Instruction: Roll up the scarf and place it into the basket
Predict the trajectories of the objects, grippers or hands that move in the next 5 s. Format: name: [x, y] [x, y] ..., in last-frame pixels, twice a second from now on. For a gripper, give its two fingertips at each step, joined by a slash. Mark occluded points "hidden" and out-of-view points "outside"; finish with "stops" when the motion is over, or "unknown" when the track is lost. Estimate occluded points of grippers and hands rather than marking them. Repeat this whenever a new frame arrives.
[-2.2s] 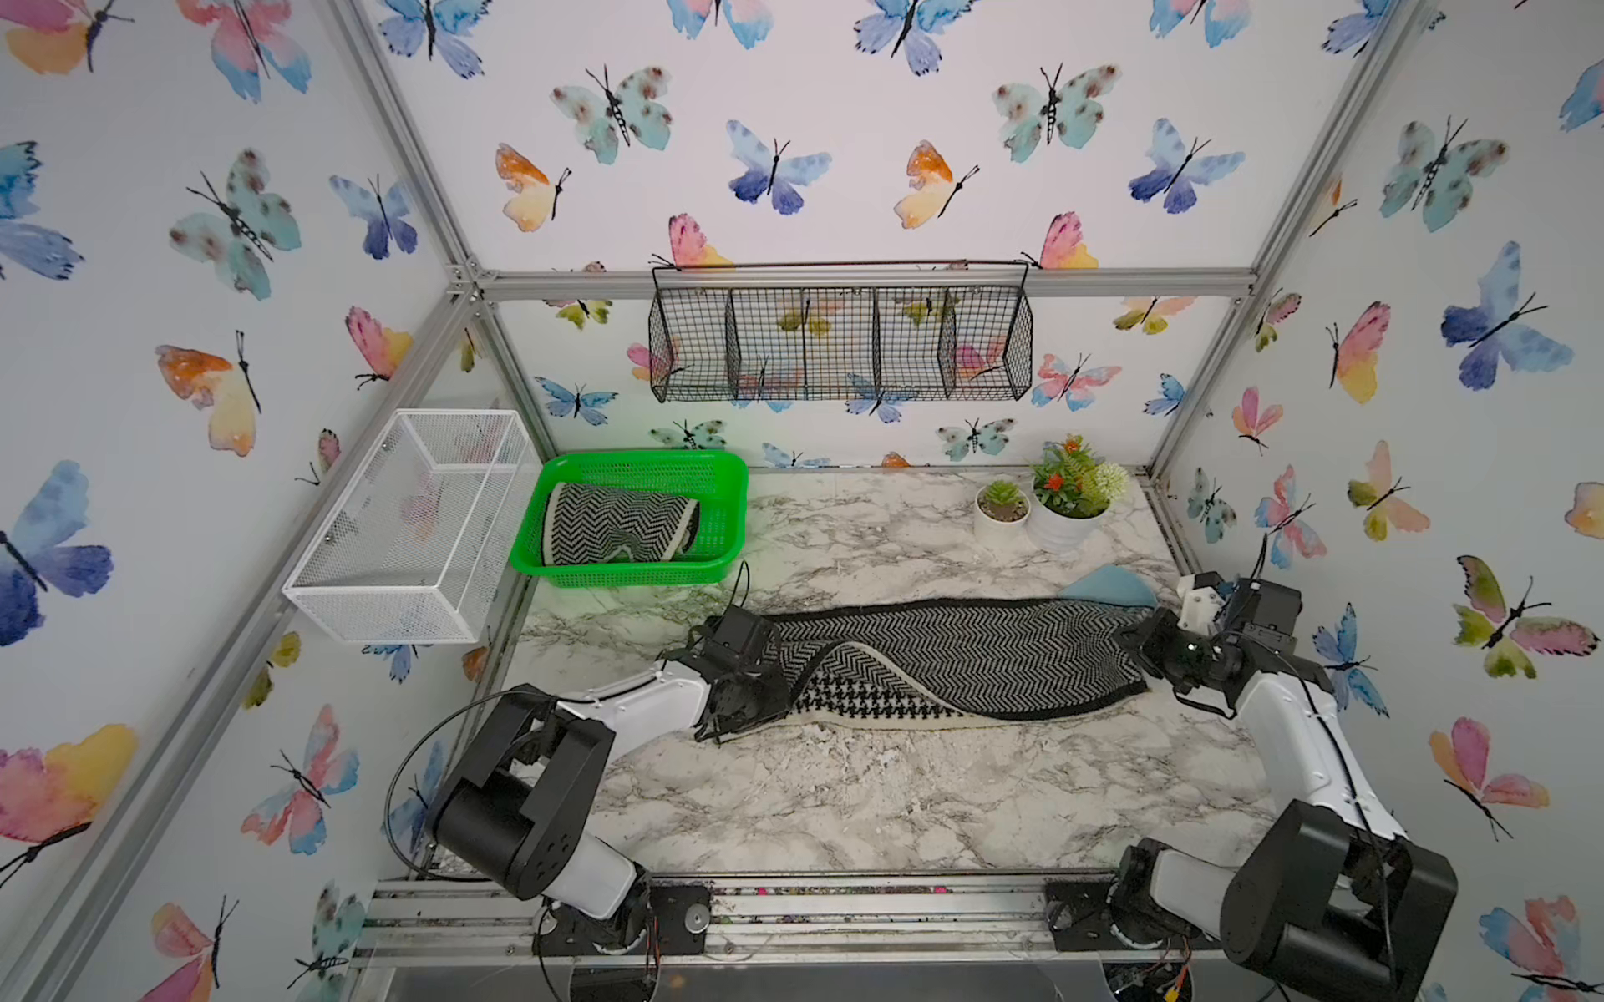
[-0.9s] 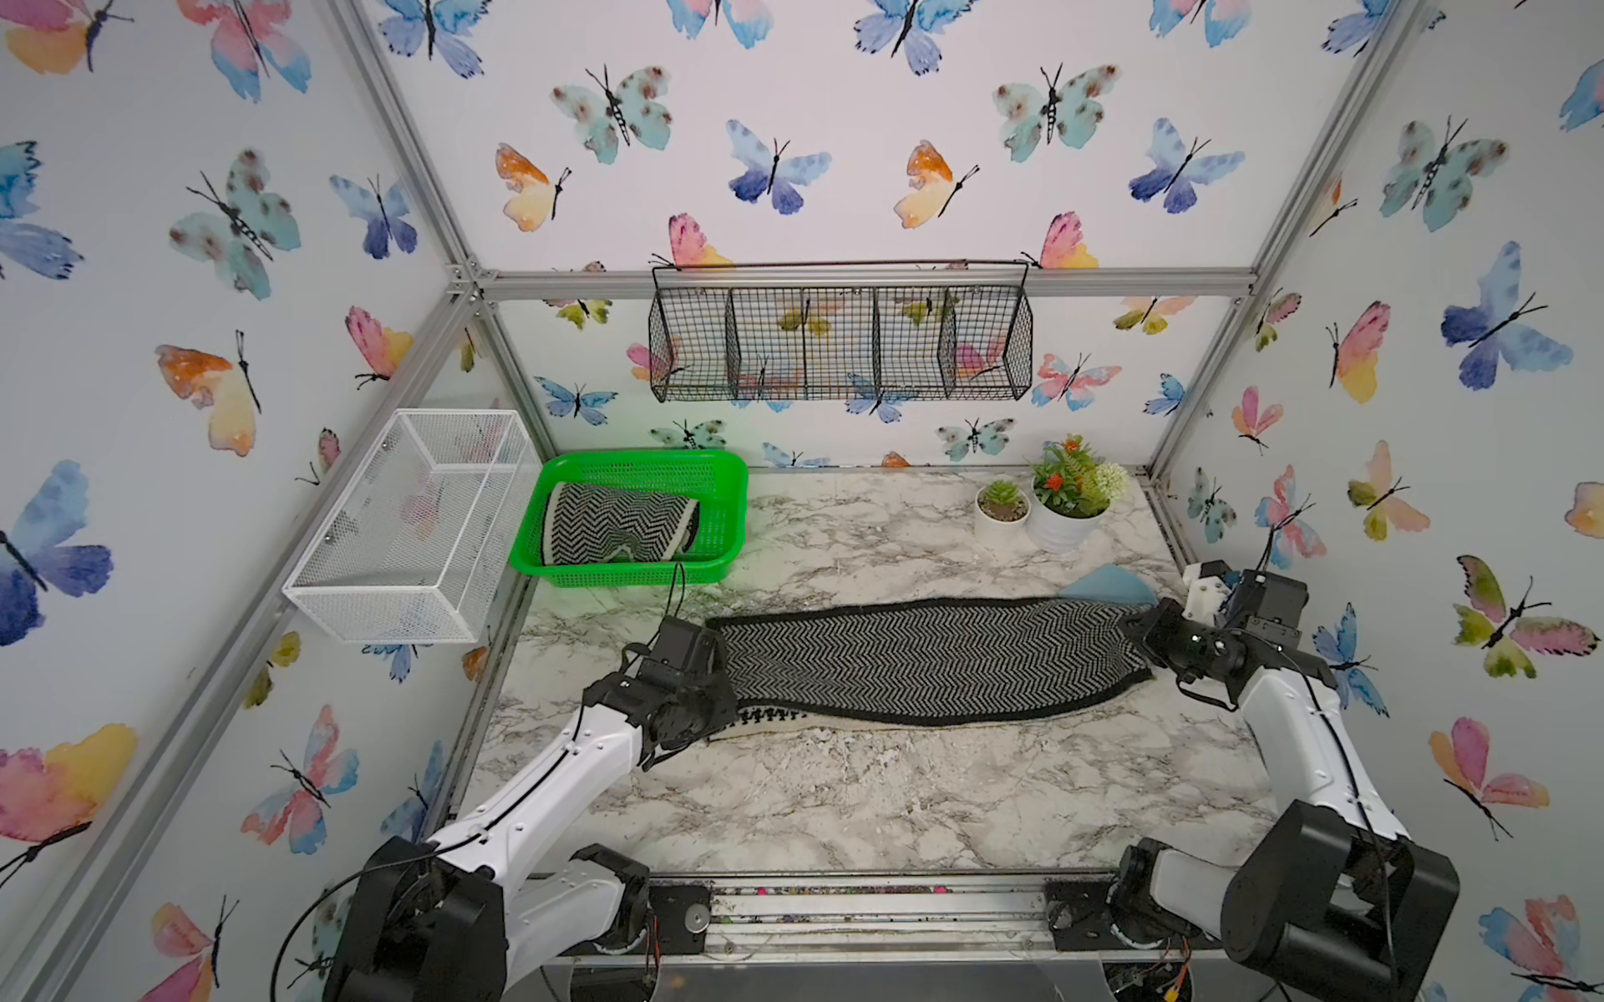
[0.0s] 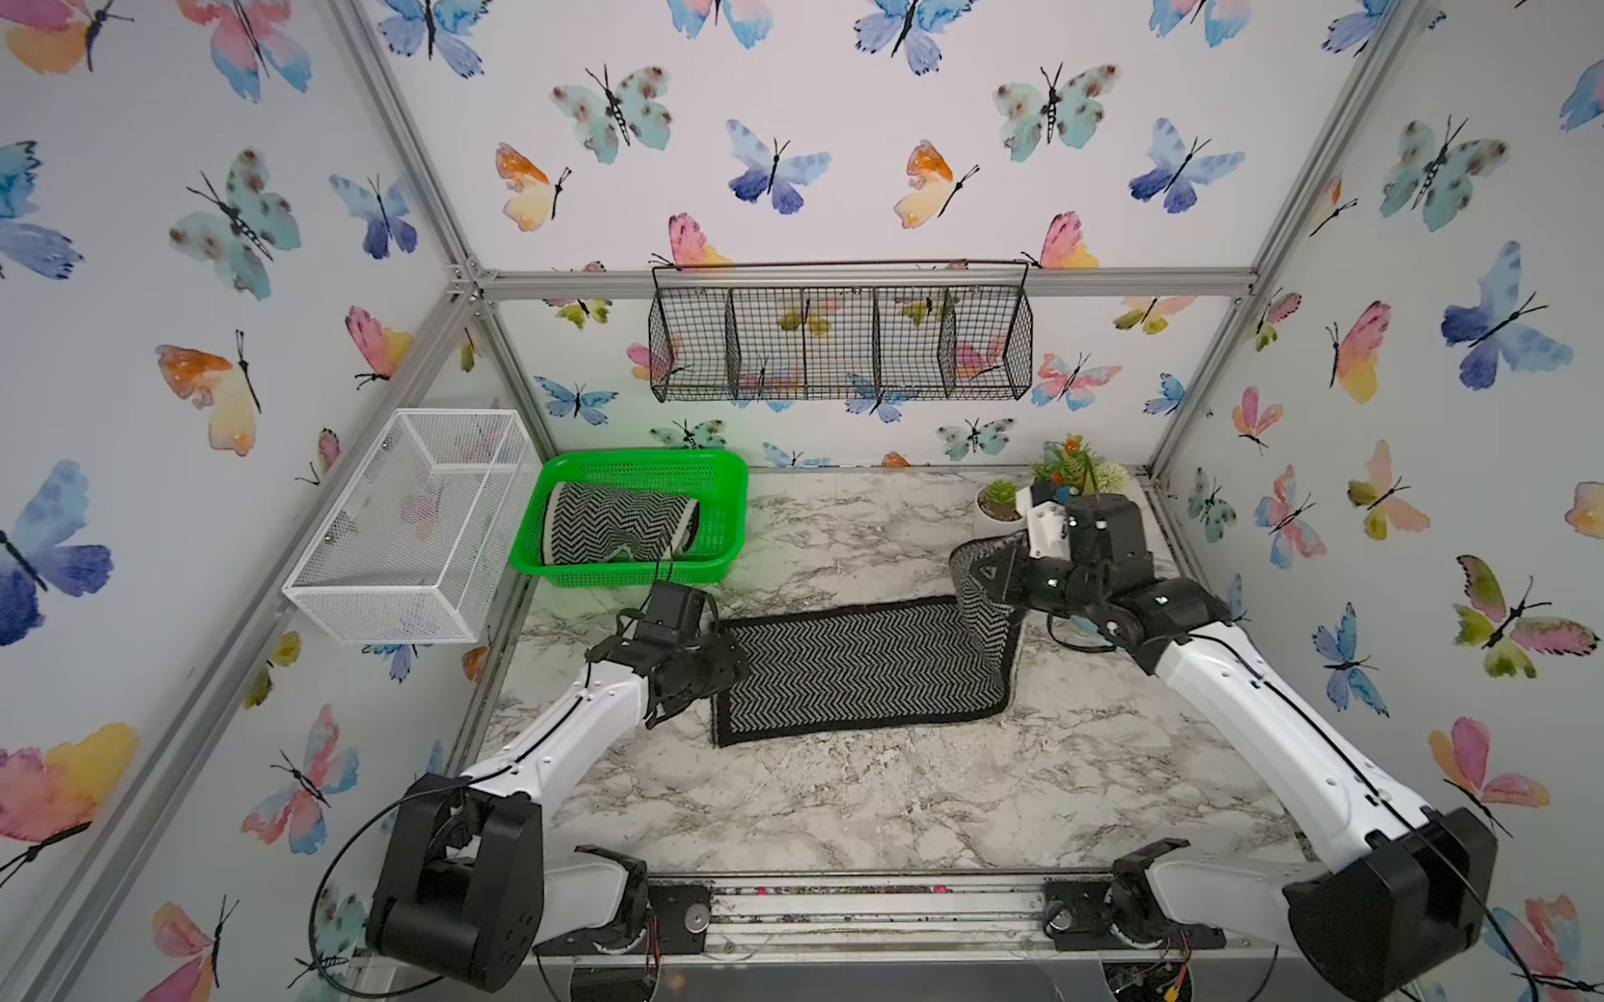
black and white houndstooth scarf: [880, 659] [845, 671] [840, 671] [836, 671] stops
robot's left gripper: [697, 689]/[745, 663] [665, 675]/[710, 643] [672, 674]/[716, 643] [667, 675]/[711, 643] [710, 654]/[756, 625] [719, 690]/[762, 663] [727, 698]/[763, 676] [747, 684]/[750, 682] [744, 663]/[746, 662] [722, 677]/[732, 671] [726, 639]/[778, 612]
robot's right gripper: [971, 569]/[972, 570] [839, 636]/[840, 636] [774, 622]/[775, 622] [740, 642]/[780, 647] [888, 585]/[945, 589] [903, 619]/[959, 621] [901, 613]/[955, 617] [897, 597]/[951, 601] [900, 600]/[955, 605] [903, 601]/[957, 607] [914, 615]/[970, 619]

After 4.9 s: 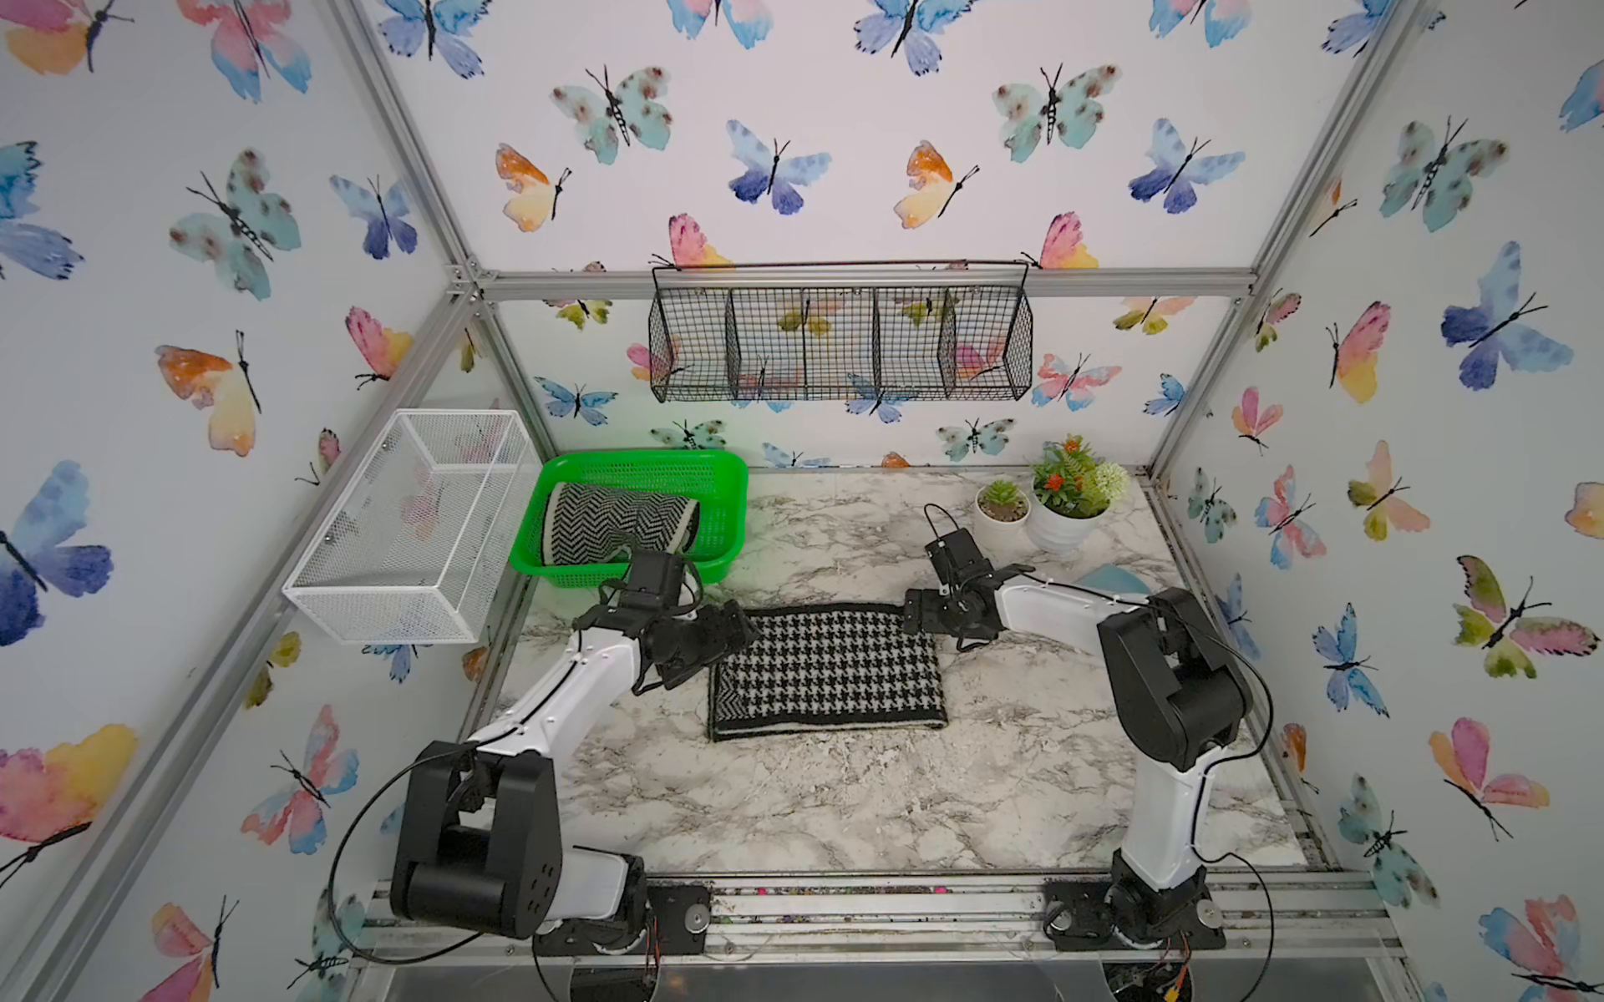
black and white houndstooth scarf: [825, 669] [835, 676] [835, 661] [827, 651] [832, 641] [838, 632] [838, 621] [835, 618] [835, 616] [828, 618] [822, 622]
robot's left gripper: [705, 664]/[757, 634] [771, 644]/[820, 618] [808, 592]/[859, 575] [821, 576]/[874, 566] [801, 639]/[853, 621] [804, 653]/[855, 633] [791, 613]/[842, 595] [739, 602]/[787, 574] [711, 643]/[753, 607] [691, 633]/[736, 600] [700, 619]/[749, 593]
robot's right gripper: [910, 612]/[965, 616] [937, 645]/[994, 650] [911, 693]/[970, 694] [871, 692]/[932, 691] [894, 705]/[955, 699] [897, 729]/[958, 725] [861, 726]/[922, 717] [828, 715]/[873, 676] [835, 720]/[854, 692] [786, 695]/[787, 694] [810, 649]/[811, 649]

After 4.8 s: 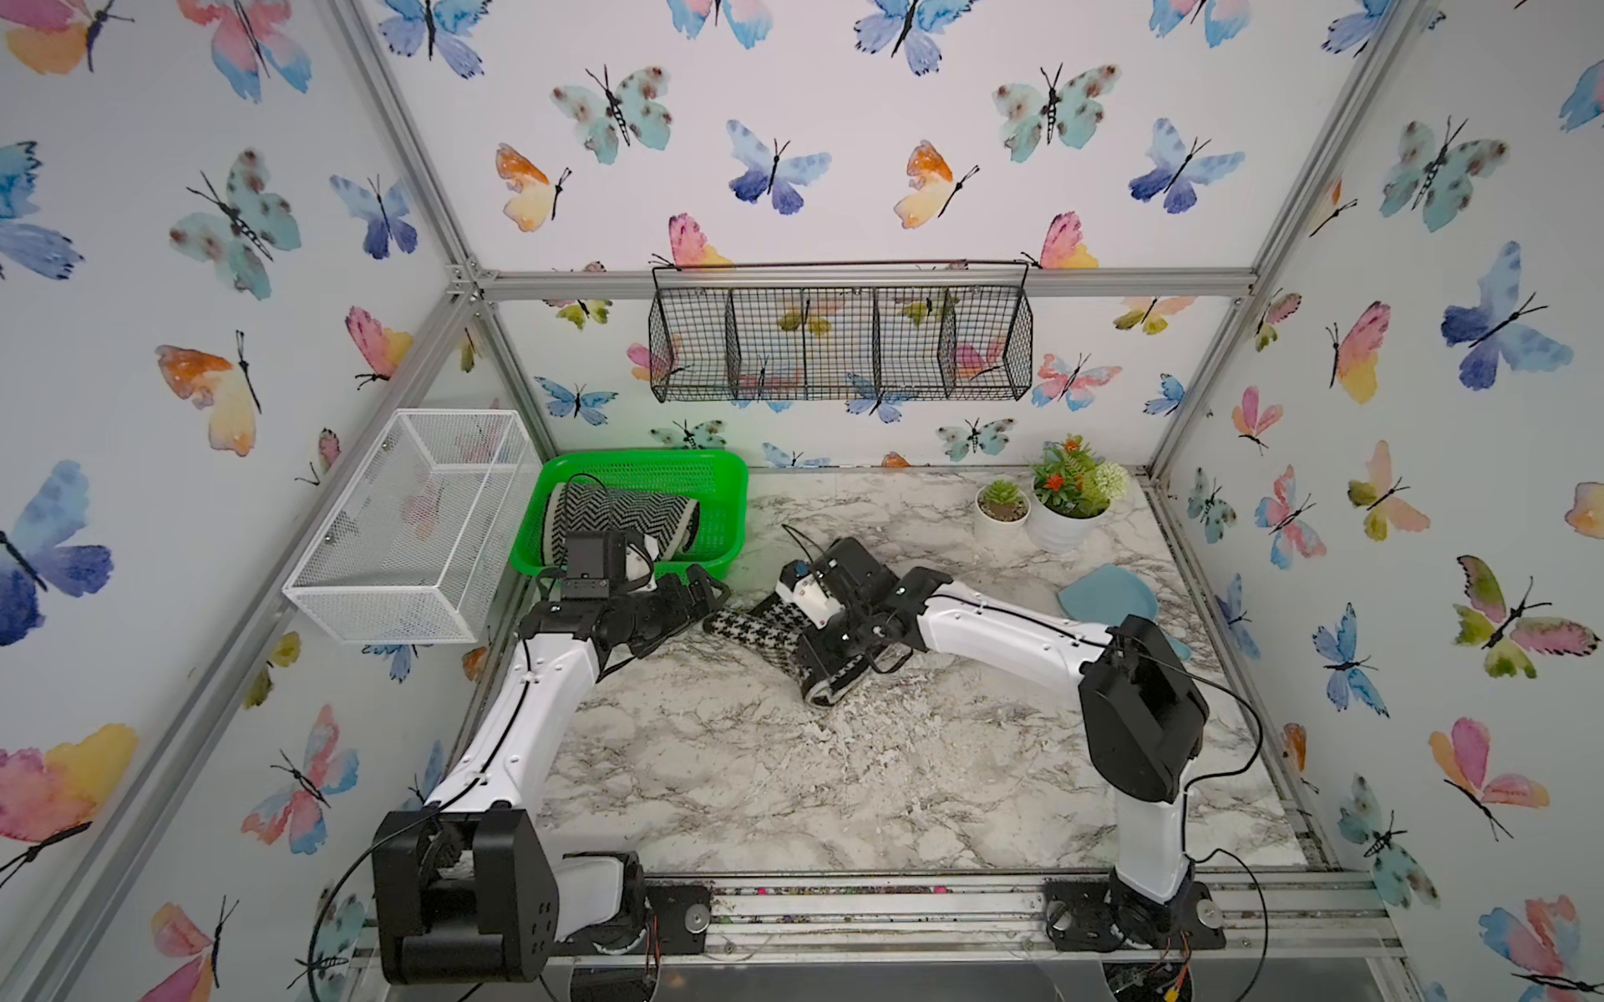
black and white houndstooth scarf: [817, 621] [830, 623] [833, 624] [834, 624] [835, 624] [835, 619] [837, 617] [837, 614] [844, 620] [850, 625] [858, 626]
robot's left gripper: [680, 623]/[729, 592] [744, 618]/[790, 596] [766, 622]/[809, 600] [772, 628]/[813, 606] [783, 616]/[822, 593] [786, 617]/[825, 591] [788, 616]/[826, 590] [790, 616]/[825, 589] [777, 601]/[813, 573] [798, 592]/[842, 574] [799, 622]/[845, 605]
robot's right gripper: [796, 657]/[798, 656] [814, 665]/[815, 664] [822, 663]/[823, 662] [825, 659]/[826, 659] [828, 660]/[848, 655] [824, 662]/[865, 642] [804, 691]/[844, 655] [831, 683]/[839, 675] [859, 686]/[862, 683] [870, 684]/[872, 683] [859, 665]/[860, 665]

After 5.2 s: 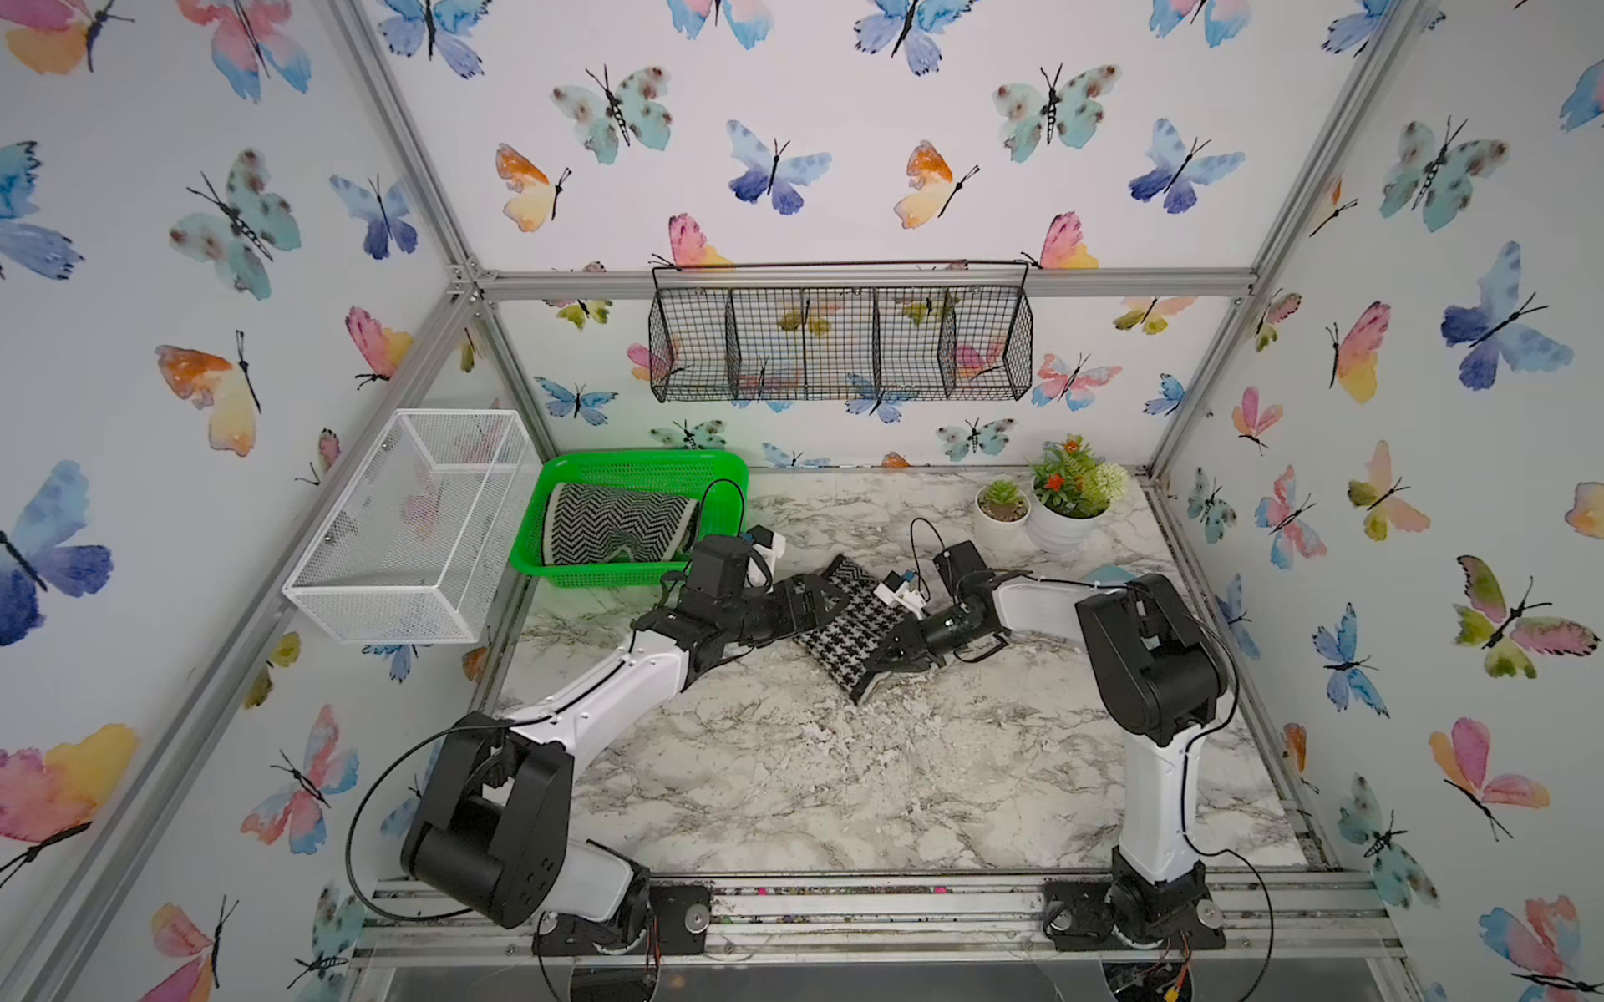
black and white houndstooth scarf: [862, 626] [865, 625] [865, 620] [863, 616] [855, 614] [846, 616] [825, 619] [837, 586] [847, 584] [853, 583] [860, 580]
robot's left gripper: [803, 616]/[848, 600] [821, 621]/[863, 605] [825, 616]/[867, 596] [829, 610]/[868, 589] [831, 611]/[868, 587] [819, 616]/[851, 589] [779, 599]/[813, 569] [761, 619]/[805, 596] [795, 633]/[837, 613] [818, 613]/[856, 594] [841, 604]/[878, 587]
robot's right gripper: [868, 663]/[869, 664] [873, 659]/[876, 661] [884, 634]/[917, 632] [823, 686]/[873, 648] [850, 683]/[891, 649] [869, 668]/[873, 666] [856, 657]/[860, 656] [866, 623]/[868, 623] [883, 621]/[884, 622] stops

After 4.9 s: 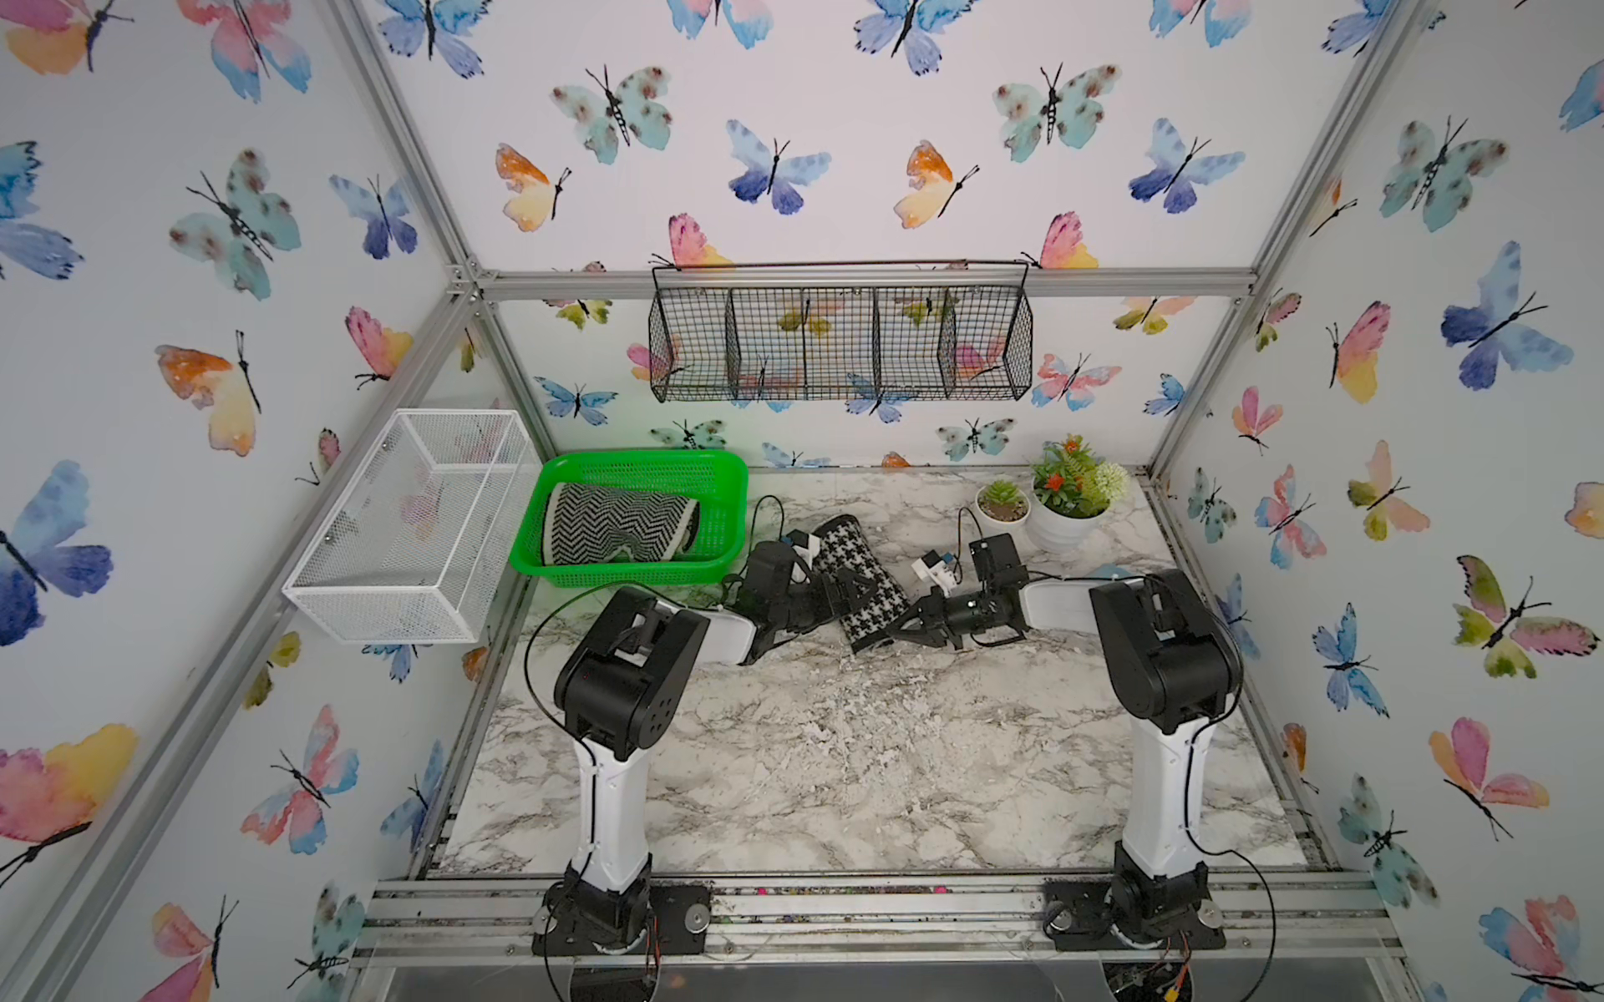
black and white houndstooth scarf: [857, 581] [870, 574] [809, 534] [699, 496] [694, 491] [692, 468] [687, 468] [681, 488] [675, 509] [669, 529] [669, 529]
robot's left gripper: [839, 604]/[876, 586] [856, 592]/[883, 578] [853, 570]/[856, 568] [705, 500]/[707, 497] [697, 491]/[699, 488] [692, 468]/[695, 465] [686, 470]/[689, 467] [683, 528]/[686, 524] [647, 548]/[680, 503] [591, 605]/[644, 565] [588, 669]/[653, 646]
robot's right gripper: [888, 627]/[889, 629] [887, 628]/[888, 630] [882, 611]/[904, 627] [903, 604]/[935, 608] [905, 613]/[938, 618] [901, 621]/[934, 628] [897, 626]/[929, 636] [895, 623]/[926, 632] [896, 607]/[930, 613] [951, 579]/[1001, 580] [1039, 616]/[1103, 619]

